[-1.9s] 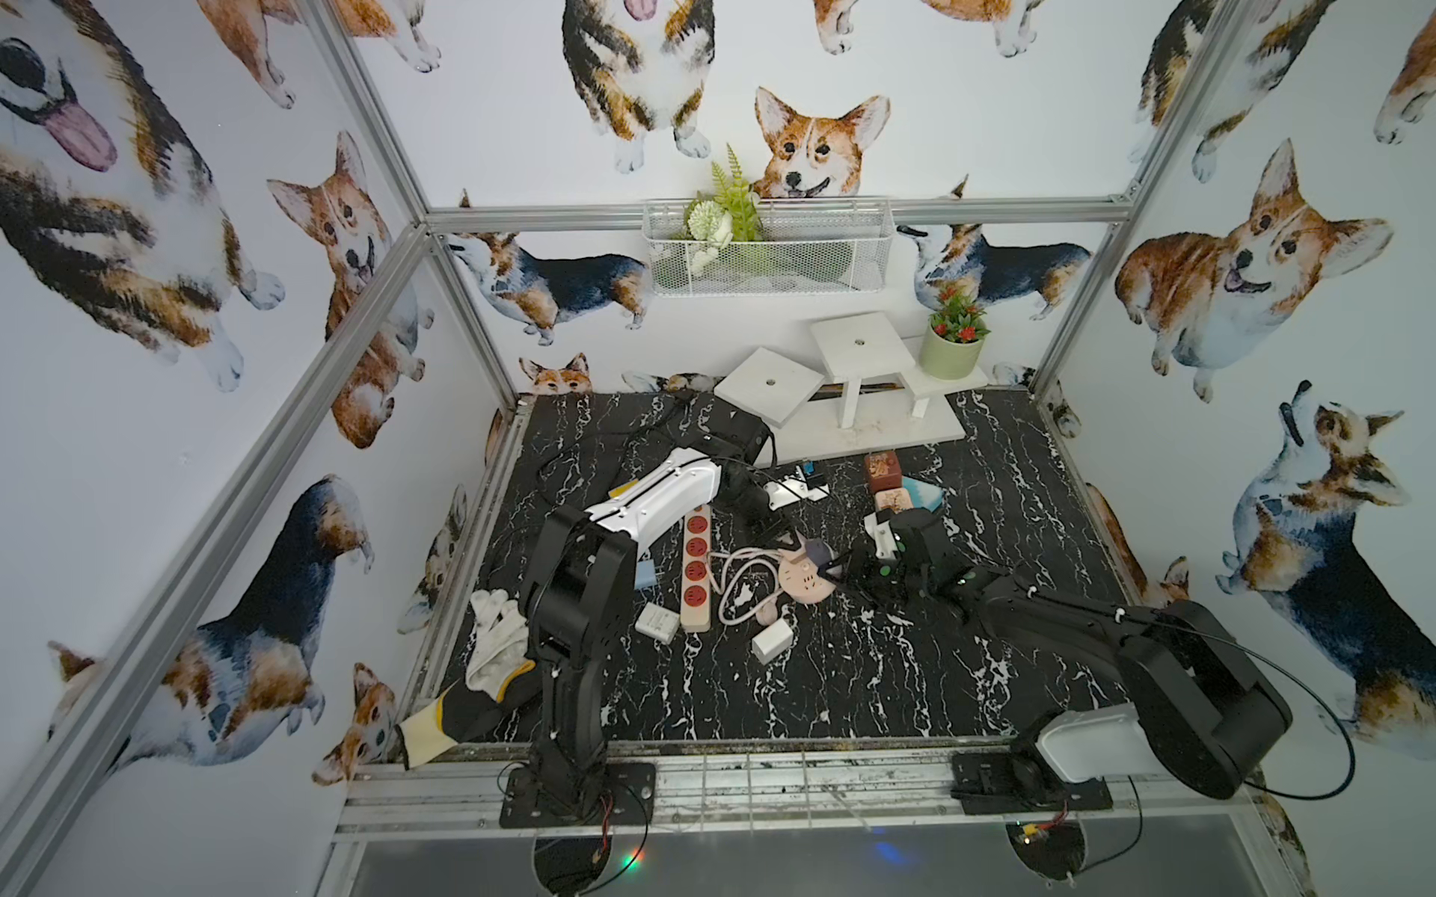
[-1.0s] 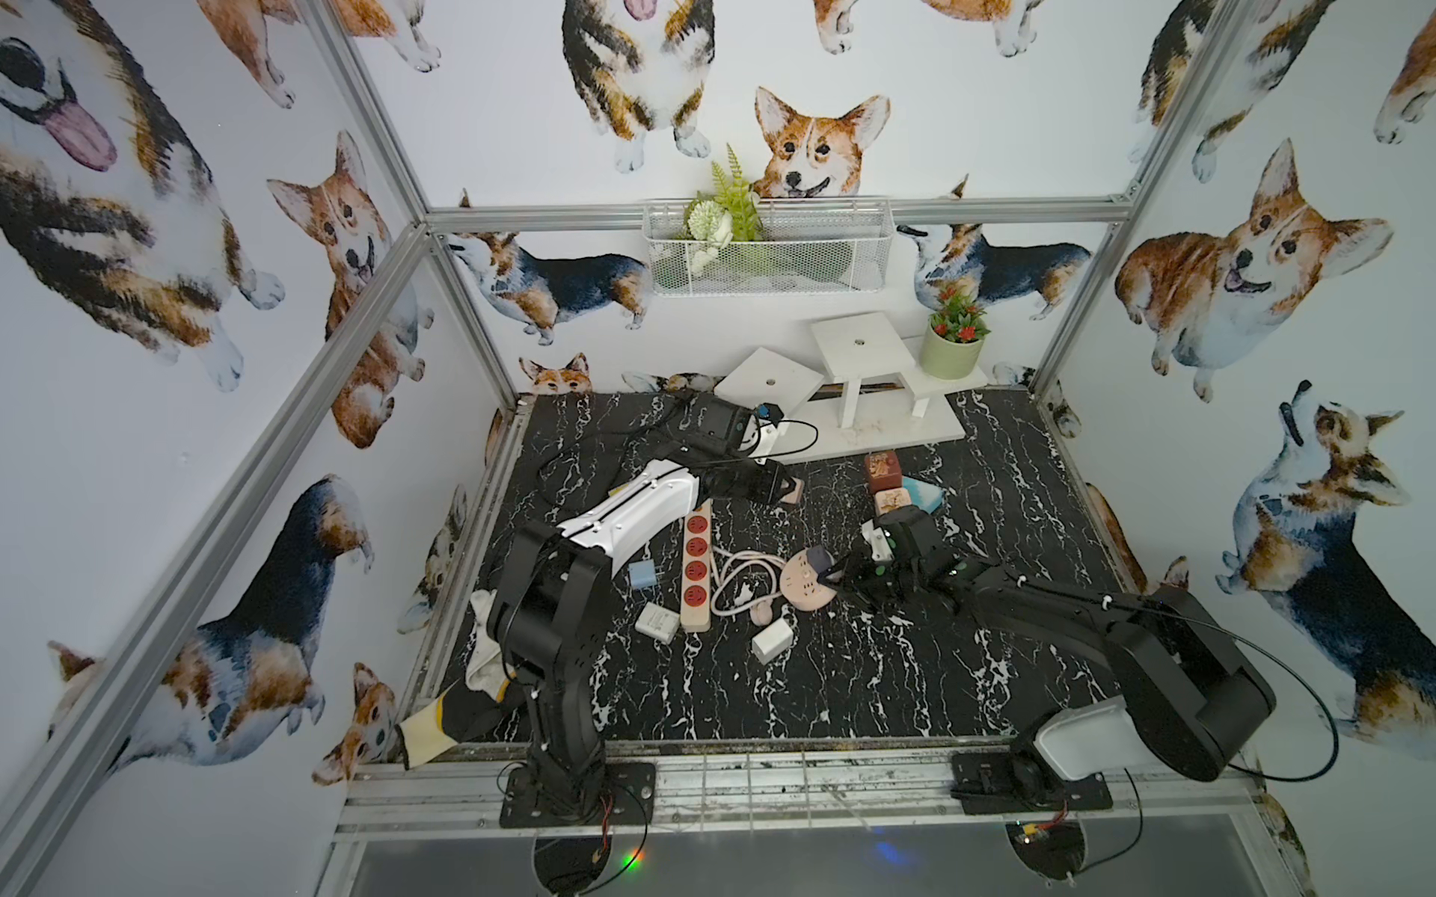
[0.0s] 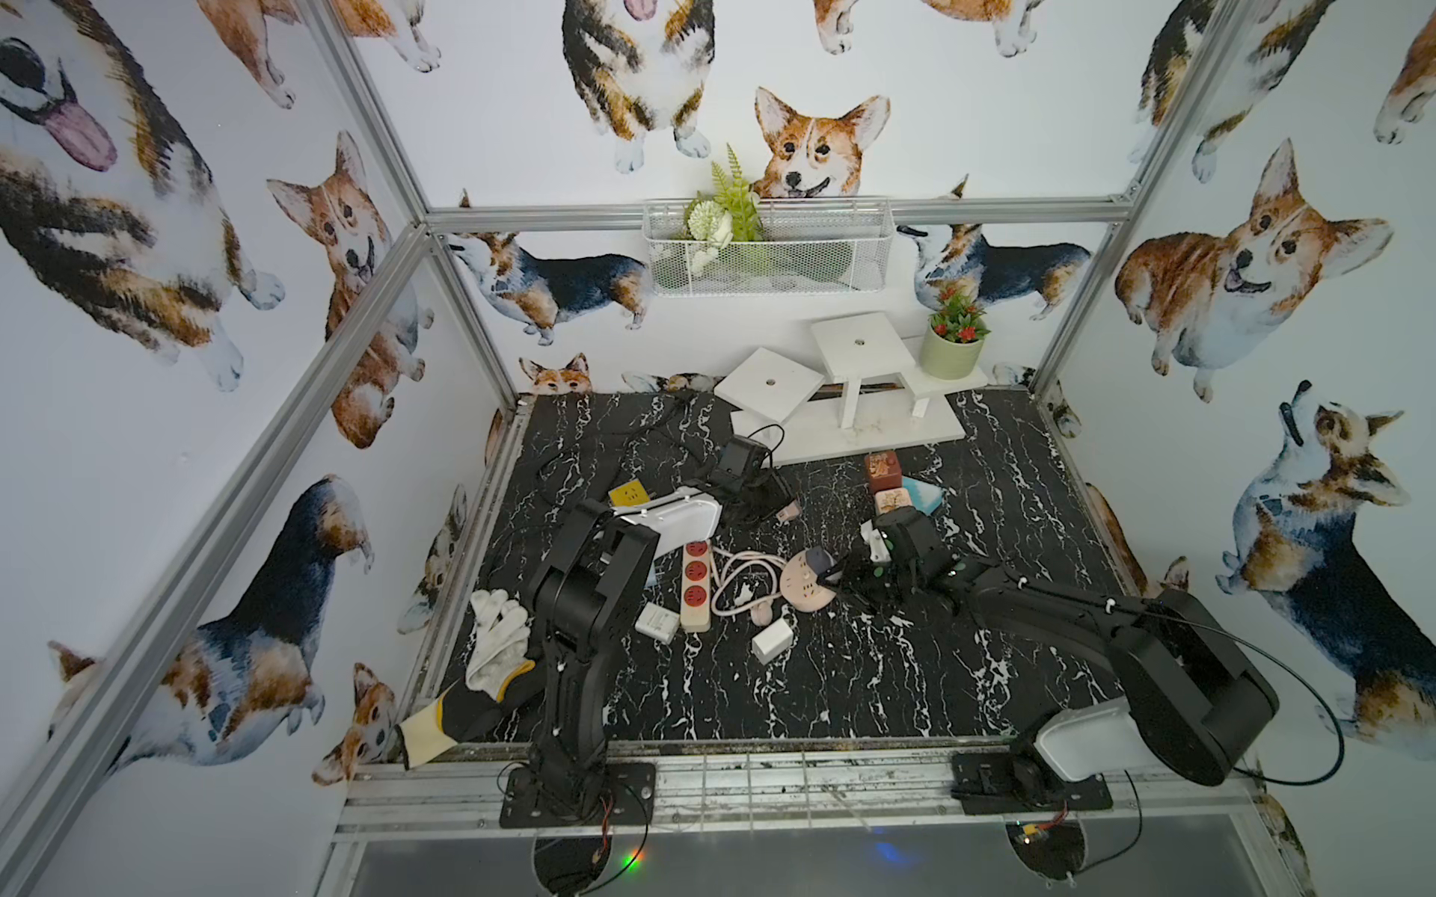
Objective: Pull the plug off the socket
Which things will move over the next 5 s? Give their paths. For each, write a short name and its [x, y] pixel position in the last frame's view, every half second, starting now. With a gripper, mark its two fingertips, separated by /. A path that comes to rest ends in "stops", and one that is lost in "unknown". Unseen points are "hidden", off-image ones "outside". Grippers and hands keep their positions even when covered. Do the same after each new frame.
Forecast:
dark grey plug: [817, 558] [817, 558] [817, 558] [817, 558] [812, 558] [810, 556] [798, 530] [782, 531] [798, 561] [813, 591] [849, 621]
left gripper: [776, 514]/[794, 500] [771, 507]/[790, 493] [779, 530]/[795, 516] [790, 554]/[808, 540] [801, 565]/[821, 552] [799, 561]/[819, 549] [787, 532]/[807, 521] [771, 533]/[791, 522] [789, 565]/[809, 553] [806, 597]/[827, 584] [840, 625]/[860, 612]
right gripper: [817, 579]/[839, 590] [817, 579]/[839, 590] [817, 579]/[839, 590] [817, 579]/[839, 590] [812, 579]/[835, 590] [812, 579]/[835, 590] [810, 575]/[832, 584] [820, 566]/[842, 579] [868, 551]/[889, 570] [917, 535]/[935, 560] [949, 545]/[965, 572]

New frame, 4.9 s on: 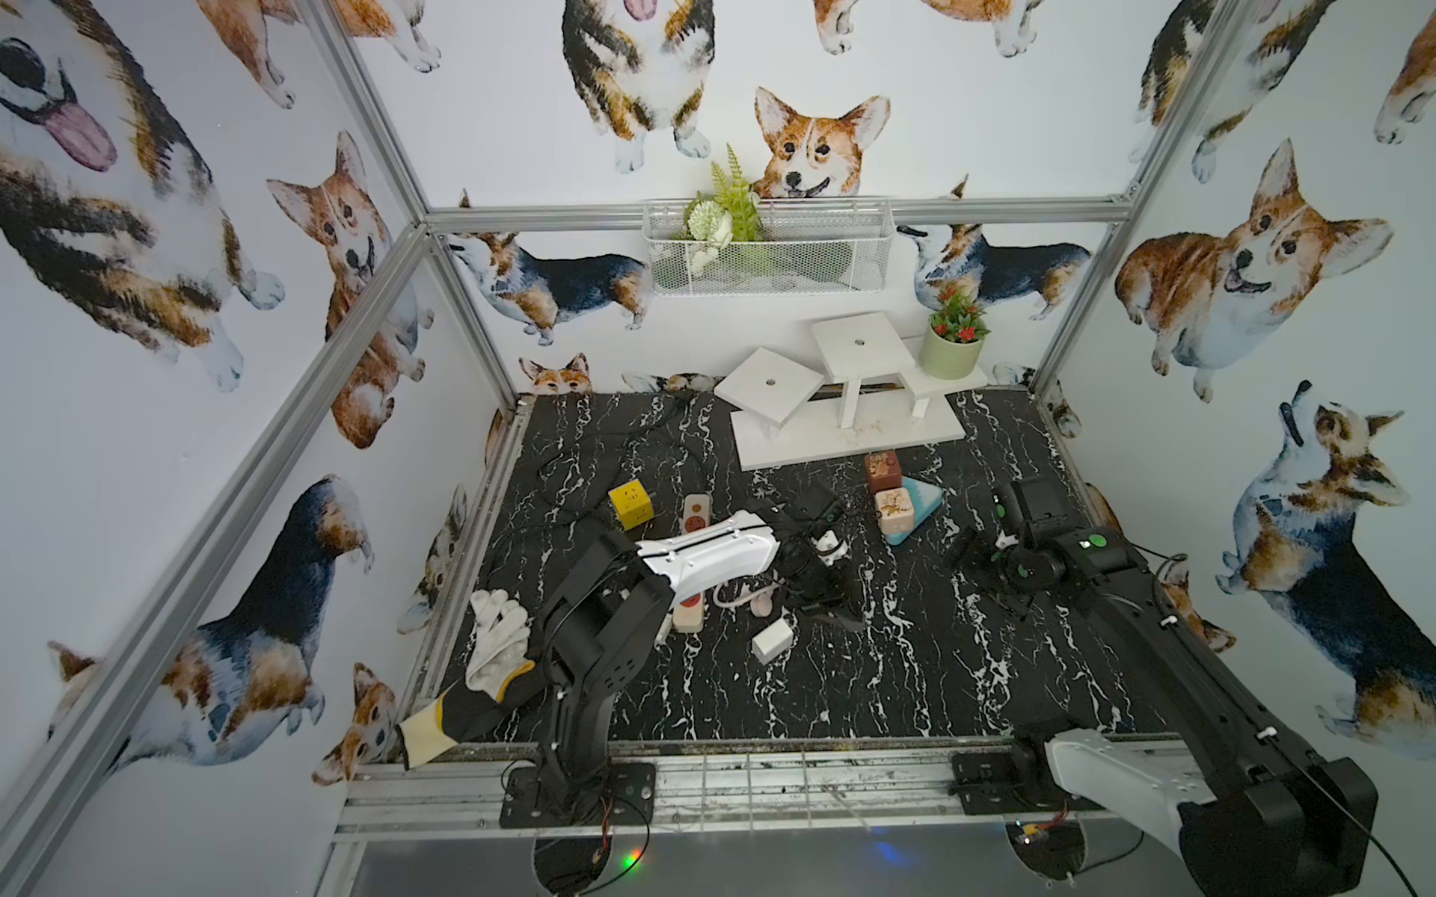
teal triangular socket: [906, 507] [906, 507] [906, 507] [906, 507] [906, 507] [902, 507] [875, 512] [858, 514] stops
beige cube plug: [893, 509] [893, 509] [893, 509] [893, 509] [893, 509] [889, 510] [854, 515] [832, 515] [835, 514] stops
red-brown cube plug: [884, 471] [884, 471] [884, 471] [884, 471] [884, 471] [881, 472] [863, 475] [851, 473] stops
left gripper: [839, 623]/[859, 610] [836, 614]/[855, 600] [816, 544]/[829, 526] [824, 505]/[832, 487] [841, 484]/[847, 466] [857, 491]/[865, 473] [836, 506]/[861, 496] [819, 514]/[855, 508] [820, 514]/[855, 504] [823, 512]/[857, 500] [824, 505]/[858, 492]
right gripper: [949, 545]/[965, 572] [947, 538]/[962, 565] [939, 505]/[951, 531] [931, 487]/[947, 508] [928, 474]/[945, 492] [924, 473]/[938, 493] [893, 490]/[912, 509] [875, 503]/[897, 518] [870, 501]/[893, 517] [865, 496]/[889, 516] [864, 490]/[884, 512]

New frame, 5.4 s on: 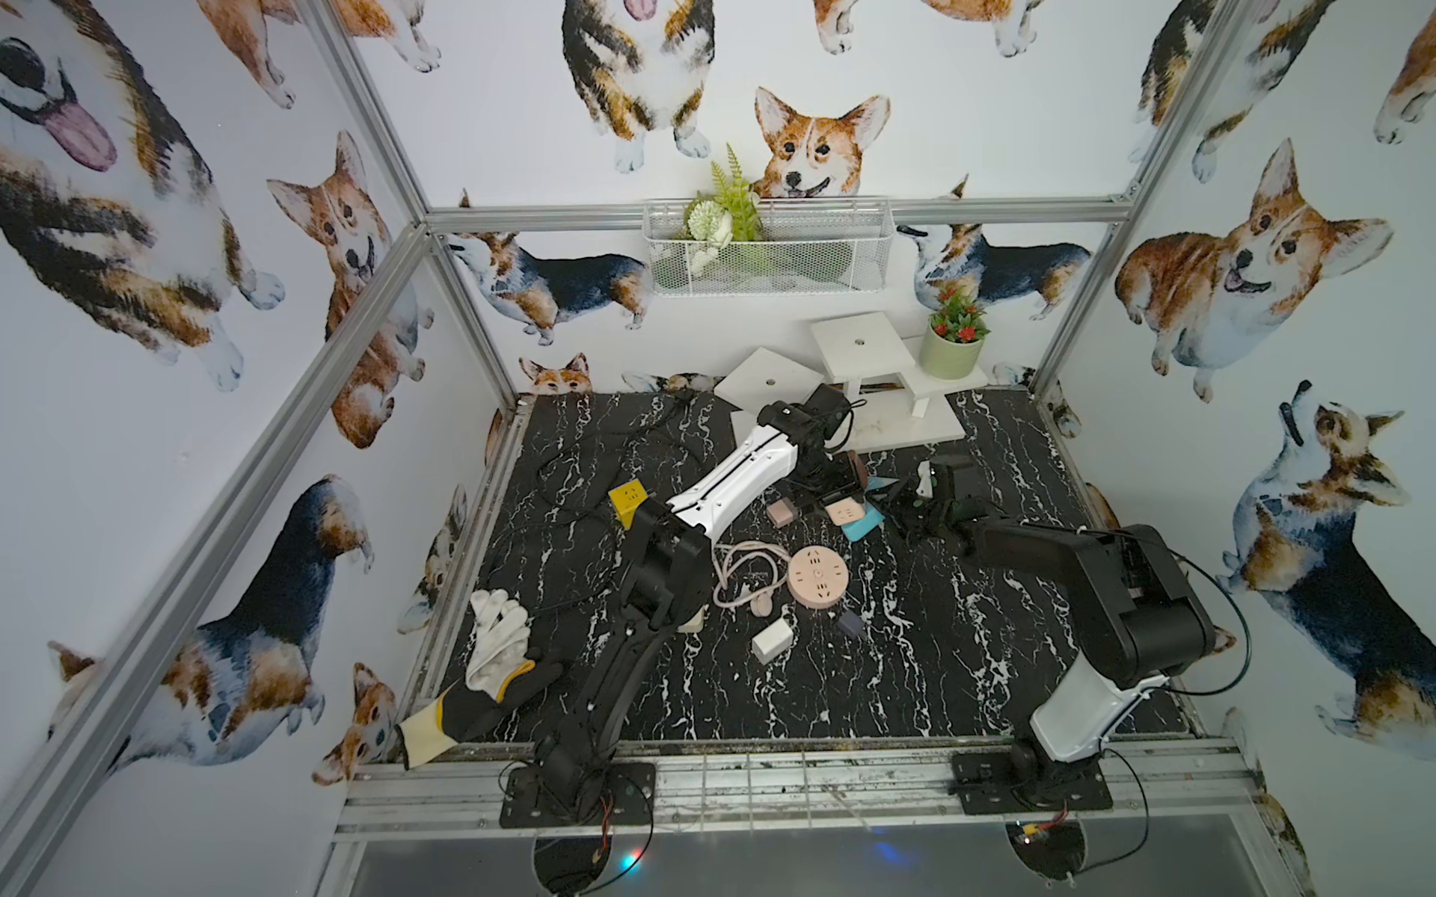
beige cube plug: [844, 507] [820, 491] [771, 478] [755, 476] [752, 487] [748, 491] [740, 496] stops
red-brown cube plug: [850, 471] [848, 479] [842, 482] [838, 491] [838, 497] [839, 498] [839, 498] [839, 499] [839, 505] stops
left gripper: [826, 507]/[859, 493] [802, 493]/[838, 481] [755, 483]/[786, 467] [740, 484]/[769, 465] [736, 494]/[764, 474] [732, 498]/[761, 476] [727, 498]/[762, 475] [735, 496]/[774, 475] [794, 493]/[826, 473] [805, 505]/[836, 482] [814, 514]/[844, 489]
right gripper: [866, 493]/[886, 516] [866, 501]/[886, 522] [863, 502]/[885, 523] [862, 510]/[887, 528] [863, 515]/[890, 531] stops

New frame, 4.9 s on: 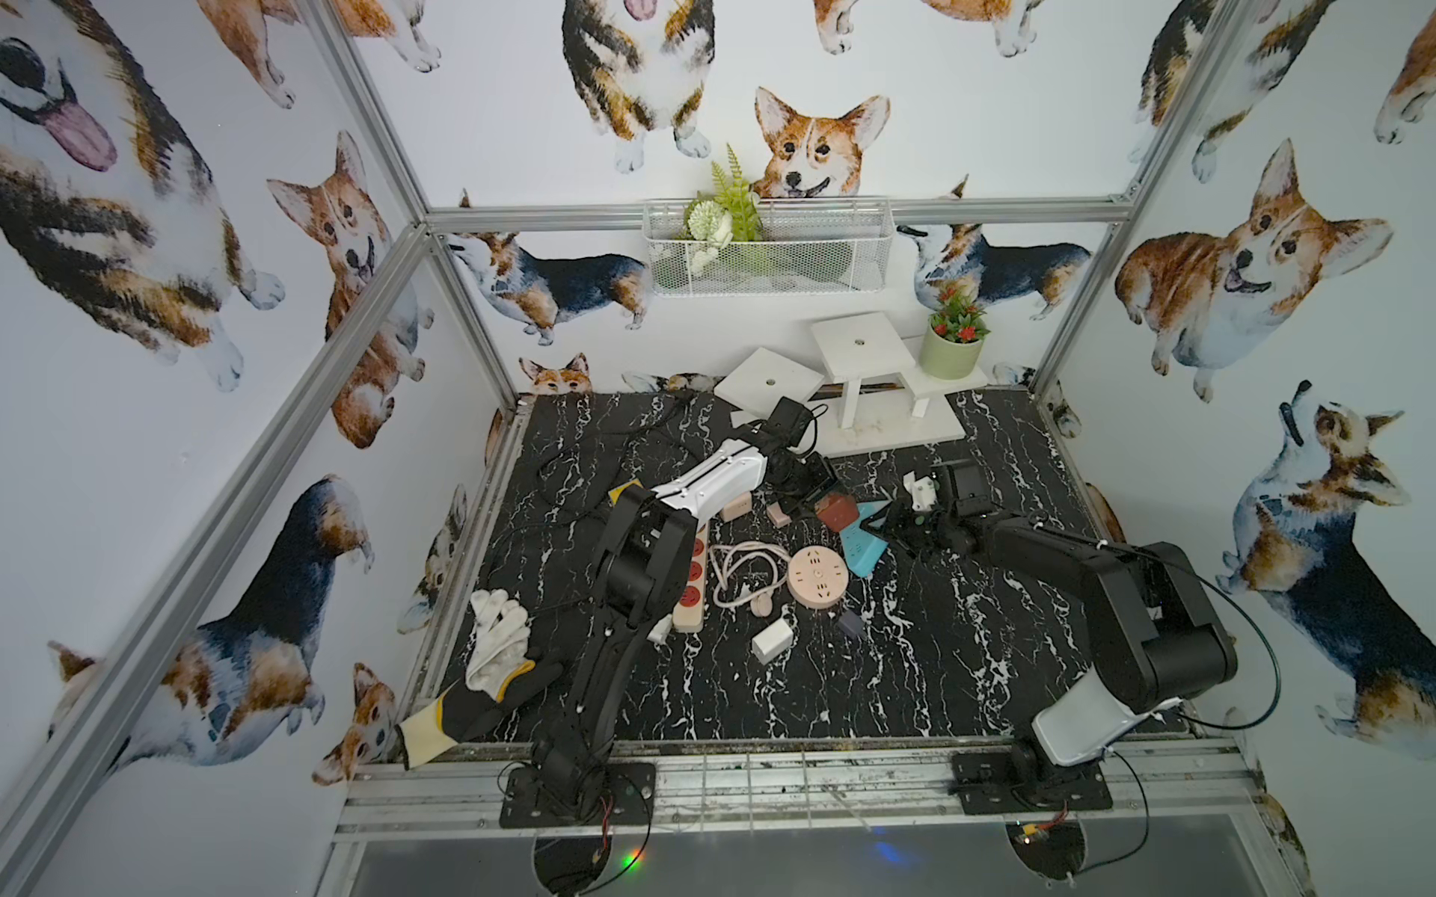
teal triangular socket: [864, 536] [864, 538] [875, 536] [884, 539] [903, 548] stops
red-brown cube plug: [835, 509] [835, 511] [841, 487] stops
left gripper: [814, 514]/[844, 489] [814, 514]/[844, 491] [819, 489]/[848, 466] [820, 487]/[849, 464] [823, 483]/[850, 459] [826, 490]/[853, 465] [823, 489]/[851, 463] [809, 482]/[838, 455] [749, 482]/[776, 453] [654, 505]/[677, 487] [597, 542]/[614, 523]
right gripper: [859, 525]/[889, 543] [859, 527]/[891, 545] [873, 525]/[900, 543] [885, 526]/[912, 545] [914, 531]/[941, 550] [948, 528]/[968, 559] [970, 524]/[983, 559] [982, 522]/[991, 555] [990, 534]/[1003, 565] [983, 541]/[990, 568] [959, 536]/[963, 562]

